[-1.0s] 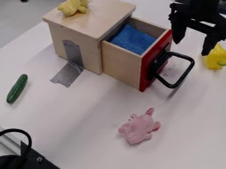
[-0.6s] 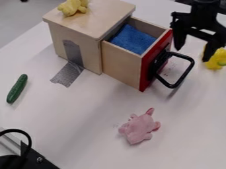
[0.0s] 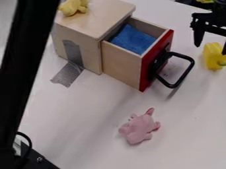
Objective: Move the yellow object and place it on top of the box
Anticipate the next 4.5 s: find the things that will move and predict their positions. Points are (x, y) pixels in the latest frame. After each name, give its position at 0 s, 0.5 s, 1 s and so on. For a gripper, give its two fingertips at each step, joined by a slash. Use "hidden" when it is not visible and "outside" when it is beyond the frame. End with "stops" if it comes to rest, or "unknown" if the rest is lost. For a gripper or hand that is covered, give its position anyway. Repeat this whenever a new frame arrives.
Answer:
yellow bell pepper: (215, 56) (215, 56) (216, 57) (217, 53) (219, 25) hidden hidden (101, 8) (94, 6) (91, 2)
black robot gripper: (197, 46)/(224, 54) (205, 49)/(225, 57) (205, 56)/(225, 64) (202, 57)/(225, 65) (204, 29)/(225, 36) outside outside (89, 9)/(109, 17) (83, 6)/(103, 14) (80, 2)/(100, 10)

